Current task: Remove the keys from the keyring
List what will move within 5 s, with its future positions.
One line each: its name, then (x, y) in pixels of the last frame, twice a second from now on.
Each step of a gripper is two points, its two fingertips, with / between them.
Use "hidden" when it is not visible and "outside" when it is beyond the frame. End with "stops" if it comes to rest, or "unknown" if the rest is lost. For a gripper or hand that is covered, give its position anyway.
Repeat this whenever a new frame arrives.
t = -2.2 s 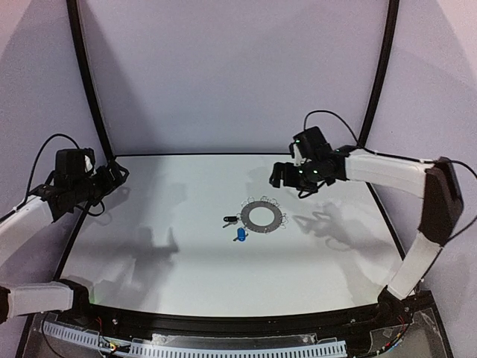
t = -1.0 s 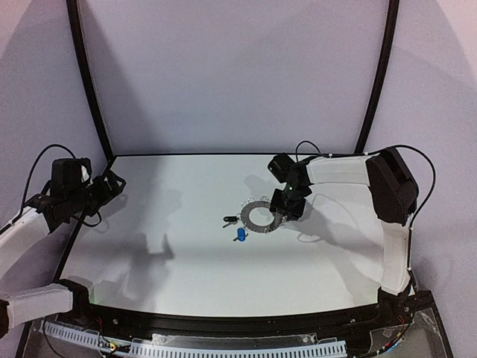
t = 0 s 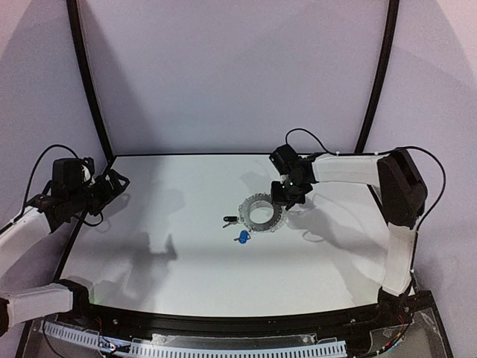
large flat metal keyring: (261, 212) (247, 178) (235, 171) (228, 163) (226, 164) (228, 161) (230, 155) (226, 135) (218, 106) (214, 100) (211, 102)
key with blue tag: (243, 237) (250, 208) (236, 209) (239, 207) (236, 207) (238, 202) (239, 193) (239, 180) (224, 144) (234, 140) (228, 140)
key with black tag: (230, 220) (235, 210) (217, 208) (208, 207) (213, 211) (222, 206) (229, 195) (212, 182) (198, 149) (219, 147) (208, 152)
left gripper: (130, 182)/(127, 179) (159, 168)/(158, 164) (196, 181)/(194, 176) (212, 183)/(207, 173) (216, 180)/(212, 171) (217, 184)/(214, 176) (218, 181)/(216, 176) (215, 159)/(214, 156) (207, 130)/(206, 125) (203, 124)/(203, 120) (202, 127)/(201, 123)
right gripper: (277, 204)/(280, 207) (259, 166)/(261, 164) (245, 149)/(248, 146) (239, 138)/(242, 135) (238, 138)/(240, 135) (240, 135)/(242, 132) (239, 133)/(246, 123) (231, 140)/(254, 107) (236, 178)/(256, 141) (216, 188)/(231, 151) (207, 180)/(219, 144)

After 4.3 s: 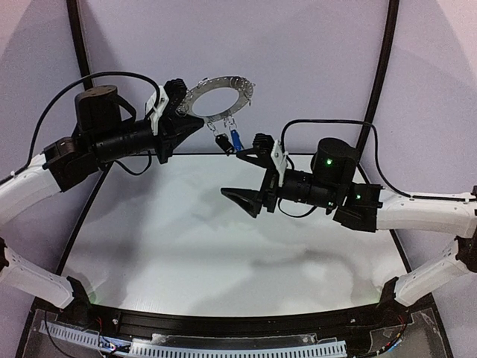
large flat metal keyring: (216, 100) (212, 101) (211, 105) (209, 105) (207, 99) (205, 92) (208, 86) (212, 79) (215, 76) (217, 74) (220, 73)
key with blue tag: (236, 140) (232, 140) (223, 141) (218, 140) (220, 135) (223, 130) (223, 124) (226, 117) (227, 113) (227, 111) (229, 110)
key with black tag: (224, 144) (213, 151) (202, 151) (202, 153) (203, 147) (202, 138) (201, 131) (205, 126) (208, 123) (209, 122) (212, 120)
left gripper: (204, 124)/(203, 119) (202, 125)/(201, 121) (203, 131)/(202, 126) (202, 131)/(201, 127) (200, 125)/(199, 121) (199, 119)/(197, 114) (200, 113)/(199, 109) (204, 106)/(203, 102) (206, 103)/(204, 99) (206, 100)/(205, 96) (209, 99)/(208, 95)
right gripper: (221, 190)/(236, 154) (211, 184)/(223, 146) (203, 175)/(215, 142) (197, 171)/(211, 145) (198, 165)/(214, 141) (200, 158)/(217, 135) (202, 150)/(222, 128) (202, 139)/(222, 121) (203, 133)/(223, 117) (204, 129)/(226, 115) (202, 129)/(222, 114)

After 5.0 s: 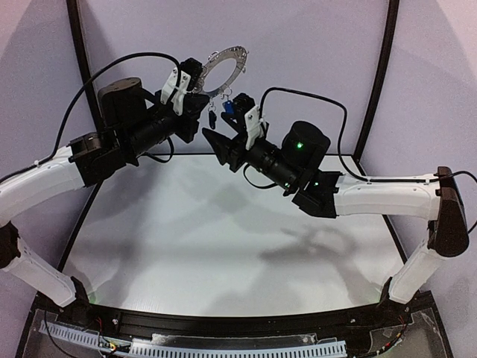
large flat metal keyring: (220, 73) (219, 70) (221, 70) (222, 70) (221, 71) (222, 71) (223, 72) (222, 73) (218, 75) (210, 87) (219, 130)
key with blue tag: (230, 110) (227, 107) (228, 106) (228, 107) (228, 107) (228, 107) (229, 108) (229, 109) (225, 111) (220, 127) (227, 156)
key with black tag: (212, 120) (210, 118) (211, 119) (209, 121) (209, 120) (212, 119) (215, 120) (218, 119) (217, 120) (218, 129) (225, 144)
left gripper: (209, 99)/(208, 95) (210, 96)/(208, 93) (212, 97)/(209, 94) (212, 98)/(210, 95) (212, 98)/(209, 95) (212, 98)/(210, 95) (213, 99)/(211, 96) (213, 100)/(210, 97) (209, 102)/(207, 99) (206, 116)/(203, 113) (202, 137)/(200, 134)
right gripper: (202, 129)/(221, 114) (199, 124)/(216, 111) (199, 123)/(215, 110) (200, 120)/(214, 110) (202, 117)/(214, 110) (204, 116)/(213, 111) (207, 115)/(216, 111) (211, 112)/(219, 109) (211, 113)/(216, 112) (212, 123)/(216, 122) (218, 138)/(221, 137)

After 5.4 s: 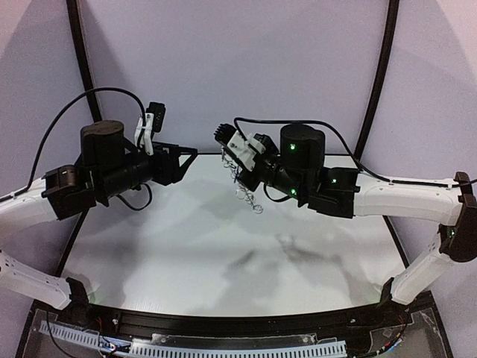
large flat metal keyring: (238, 181) (226, 183) (218, 184) (232, 203) (226, 196) (226, 198) (225, 199) (223, 194) (222, 195) (221, 194) (220, 191)
key with blue tag: (240, 183) (238, 192) (236, 202) (249, 217) (251, 211) (252, 209) (254, 204) (251, 201) (250, 201) (248, 199) (247, 196)
key with black tag: (233, 157) (234, 164) (235, 170) (234, 175) (234, 176) (235, 176) (233, 173) stops
left gripper: (198, 154)/(196, 150) (207, 162)/(201, 154) (220, 169)/(209, 157) (225, 176)/(217, 165) (228, 180)/(221, 170) (230, 181)/(223, 171) (229, 181)/(222, 171) (229, 180)/(223, 169) (230, 178)/(223, 167) (229, 176)/(223, 166) (228, 174)/(223, 165)
right gripper: (225, 151)/(227, 149) (226, 158)/(228, 156) (228, 165)/(229, 163) (229, 171)/(231, 168) (229, 172)/(231, 169) (229, 171)/(230, 168) (228, 168)/(229, 165) stops

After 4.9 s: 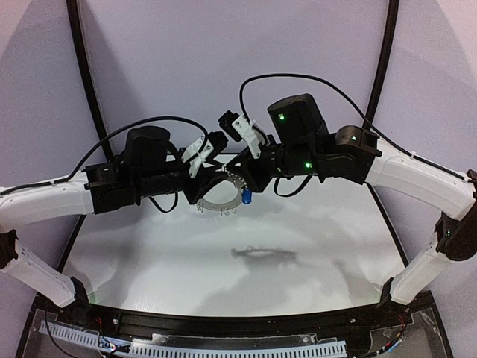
large flat metal keyring: (220, 191) (221, 192) (221, 190) (217, 192) (215, 194) (209, 200) (204, 207) (204, 207) (208, 202) (214, 198) (215, 199)
key with blue tag: (247, 196) (248, 197) (248, 195) (240, 196) (239, 201) (230, 203) (228, 219) (226, 223) (227, 216) (235, 207) (235, 208)
key with black tag: (232, 172) (232, 170) (230, 172) (229, 173) (225, 178) (219, 185) (218, 194) (218, 198) (219, 196) (223, 189) (223, 191)
left gripper: (228, 175)/(223, 165) (228, 174)/(223, 164) (224, 174)/(221, 165) (223, 175)/(221, 172) (220, 179)/(218, 176) (215, 186)/(213, 183) (211, 195)/(209, 192) (211, 199)/(209, 196) (214, 194)/(212, 191) (219, 185)/(217, 182) (219, 187)/(217, 184)
right gripper: (226, 167)/(227, 164) (226, 165)/(227, 162) (223, 167)/(225, 164) (221, 169)/(223, 166) (220, 173)/(222, 170) (215, 180)/(216, 177) (213, 189)/(214, 186) (217, 195)/(216, 192) (226, 190)/(224, 186) (230, 175)/(230, 172) (227, 184)/(227, 179)

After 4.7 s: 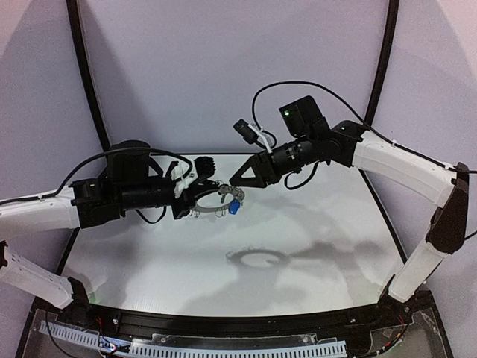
large flat metal keyring: (215, 198) (215, 200) (214, 201) (214, 203) (213, 201) (210, 201) (205, 202) (199, 205) (205, 202) (216, 203) (226, 202)
key with blue tag: (234, 207) (235, 210) (236, 210) (238, 215) (235, 213) (230, 212) (225, 212) (221, 217) (227, 209) (240, 210) (247, 210)
key with black tag: (224, 190) (223, 192) (223, 192) (224, 193) (220, 192) (220, 192) (218, 194) (211, 200) (216, 193) (224, 180) (231, 178)
left gripper: (220, 186)/(218, 183) (218, 188)/(216, 184) (217, 188)/(215, 184) (217, 191)/(215, 187) (215, 190)/(213, 187) (214, 191)/(212, 188) (212, 193)/(210, 190) (207, 198)/(205, 195) (210, 193)/(208, 189) (218, 185)/(214, 177) (225, 181)/(222, 173)
right gripper: (230, 184)/(230, 181) (224, 184)/(224, 178) (220, 187)/(219, 181) (218, 187)/(218, 183) (218, 185)/(217, 181) (216, 185)/(216, 182) (214, 187)/(213, 184) (210, 193)/(210, 190) (214, 186)/(213, 182) (220, 173)/(220, 170) (225, 172)/(225, 169)

